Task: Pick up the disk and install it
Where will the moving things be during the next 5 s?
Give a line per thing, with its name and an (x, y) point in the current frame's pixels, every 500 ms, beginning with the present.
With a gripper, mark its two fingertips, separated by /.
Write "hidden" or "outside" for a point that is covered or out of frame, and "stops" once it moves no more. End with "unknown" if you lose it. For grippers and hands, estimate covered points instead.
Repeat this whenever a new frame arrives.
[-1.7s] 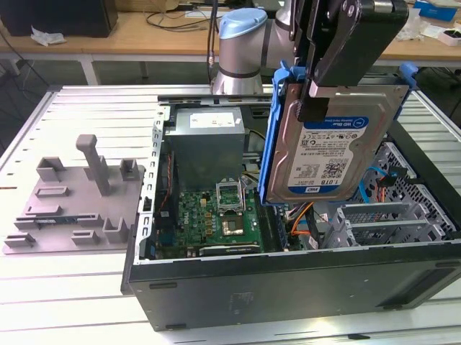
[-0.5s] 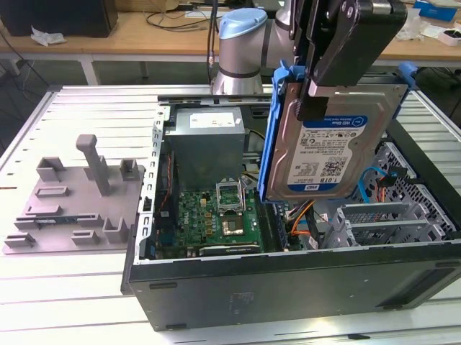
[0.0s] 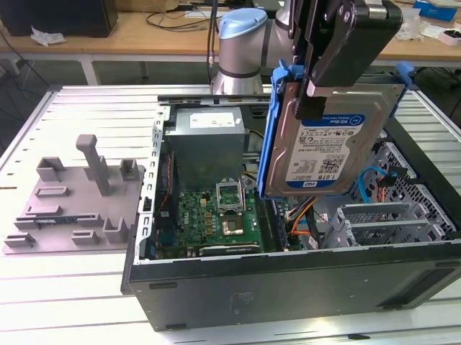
hard disk in blue caddy: (325, 134) (324, 133) (326, 134) (331, 134) (347, 135) (371, 136) (390, 137) (405, 137) (416, 137) (426, 137) (437, 137)
black two-finger gripper: (309, 118)/(302, 98) (308, 117)/(301, 98) (311, 118)/(303, 98) (316, 119)/(308, 99) (335, 120)/(325, 100) (363, 121)/(351, 101) (384, 123)/(371, 102) (403, 124)/(389, 103) (414, 123)/(400, 103) (426, 123)/(411, 103) (438, 122)/(422, 102)

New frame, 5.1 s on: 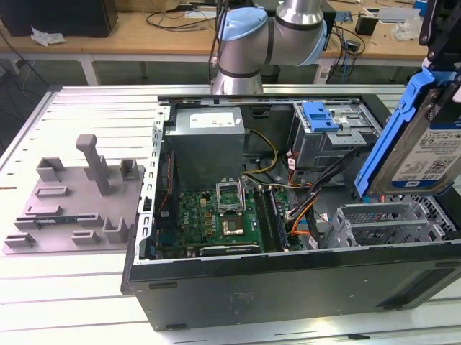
hard disk in blue caddy: (439, 137) (437, 136) (436, 135) (435, 134) (434, 133) (434, 134) (433, 135) (432, 137) (431, 139) (430, 141) (429, 143)
black two-finger gripper: (440, 122)/(424, 102) (439, 121)/(423, 101) (437, 120)/(422, 100) (436, 119)/(420, 99) (434, 118)/(419, 99) (434, 118)/(419, 99) (433, 120)/(418, 101) (432, 122)/(417, 103) (431, 125)/(416, 105) (430, 127)/(416, 107) (429, 129)/(415, 109)

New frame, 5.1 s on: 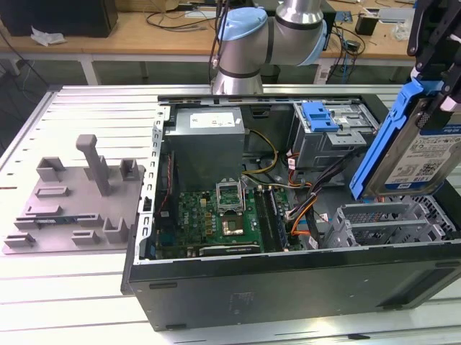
hard disk in blue caddy: (429, 143) (428, 147) (427, 149) (426, 151) (425, 153) (424, 155) (424, 157) (423, 159) (422, 162) stops
black two-finger gripper: (429, 129)/(415, 109) (428, 133)/(414, 113) (427, 136)/(414, 117) (426, 139)/(413, 119) (425, 141)/(411, 122) (424, 144)/(410, 124) (422, 146)/(408, 127) (421, 148)/(407, 129) (419, 151)/(406, 132) stops

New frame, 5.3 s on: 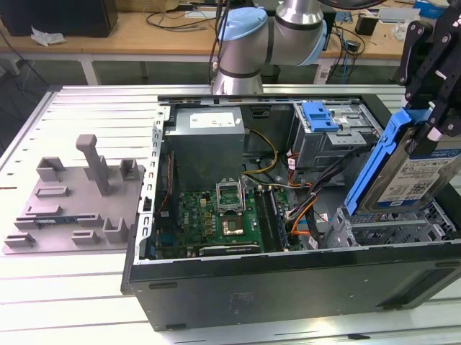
hard disk in blue caddy: (421, 165) (420, 166) (420, 167) (419, 168) (418, 170) (417, 171) (417, 172) (416, 173) (415, 174) stops
black two-finger gripper: (418, 155)/(405, 137) (417, 157)/(404, 138) (417, 158)/(404, 139) (416, 160)/(403, 141) (416, 161)/(403, 142) (414, 163)/(401, 144) (413, 164)/(400, 145) (412, 166)/(399, 147) (411, 167)/(398, 149) (410, 169)/(397, 150) (408, 170)/(396, 152)

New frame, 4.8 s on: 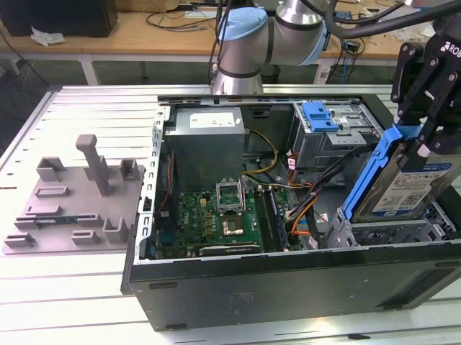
hard disk in blue caddy: (413, 176) (412, 177) (410, 179) (408, 181) (407, 183) (404, 187) (401, 190) (399, 194) (382, 215) (367, 234) (367, 234)
black two-finger gripper: (409, 170)/(397, 151) (407, 171)/(395, 153) (406, 173)/(394, 155) (404, 176)/(393, 158) (402, 180)/(391, 162) (400, 183)/(389, 165) (399, 187)/(387, 168) (400, 190)/(385, 166) (401, 193)/(384, 163) stops

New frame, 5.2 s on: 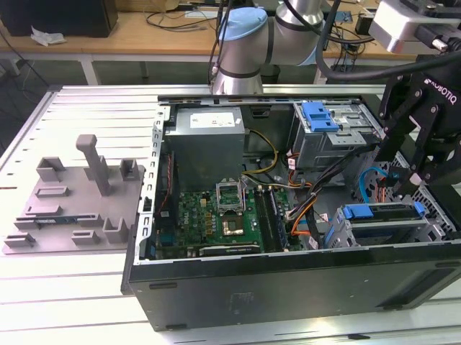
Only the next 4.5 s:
black two-finger gripper: (403, 195)/(383, 160) (403, 195)/(383, 160) (403, 195)/(383, 160) (401, 185)/(379, 156) (398, 174)/(375, 148) (394, 161)/(372, 139) (402, 162)/(381, 141) (411, 162)/(389, 142) (419, 163)/(398, 143) (427, 163)/(407, 144)

